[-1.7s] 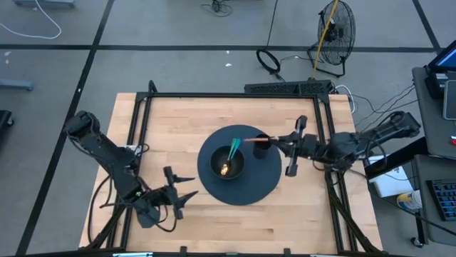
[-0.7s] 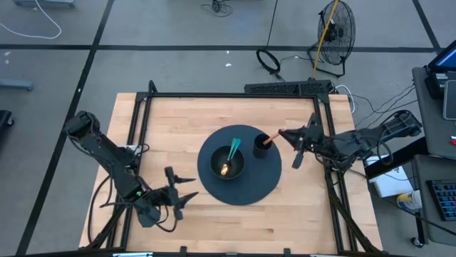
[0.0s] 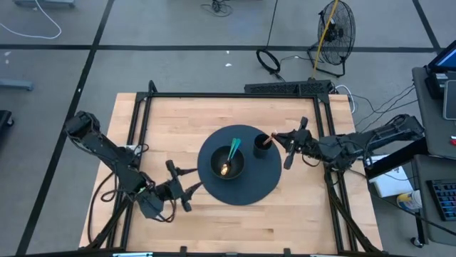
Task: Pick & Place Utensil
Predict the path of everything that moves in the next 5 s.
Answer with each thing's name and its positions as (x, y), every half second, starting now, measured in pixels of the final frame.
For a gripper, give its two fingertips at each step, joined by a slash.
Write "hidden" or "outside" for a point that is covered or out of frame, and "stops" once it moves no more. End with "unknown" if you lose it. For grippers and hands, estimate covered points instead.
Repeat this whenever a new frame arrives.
robot's left gripper: (200, 169)/(204, 181) (222, 173)/(218, 186) (207, 135)/(204, 148) (198, 139)/(195, 152) (198, 140)/(195, 152) (198, 140)/(195, 152) (198, 140)/(195, 152) (198, 140)/(195, 152) stops
robot's right gripper: (272, 133)/(272, 133) (273, 135)/(273, 135) (270, 136)/(270, 136) (268, 129)/(268, 129) (268, 131)/(268, 131) (268, 133)/(268, 130) (268, 133)/(268, 130) (268, 133)/(268, 130) (269, 131)/(269, 123) (278, 131)/(277, 122) (288, 139)/(286, 130)

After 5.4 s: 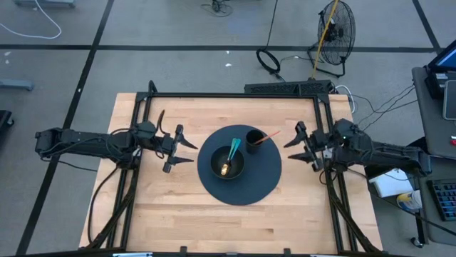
robot's left gripper: (198, 149)/(194, 161) (193, 142)/(190, 154) (184, 142)/(182, 153) (184, 145)/(182, 157) (184, 143)/(183, 155) (185, 146)/(183, 158) (183, 148)/(179, 160) (181, 144)/(180, 156) (179, 141)/(180, 153) (176, 144)/(175, 156) (177, 150)/(175, 162)
robot's right gripper: (289, 155)/(285, 146) (293, 161)/(289, 151) (293, 163)/(290, 153) (291, 167)/(288, 157) stops

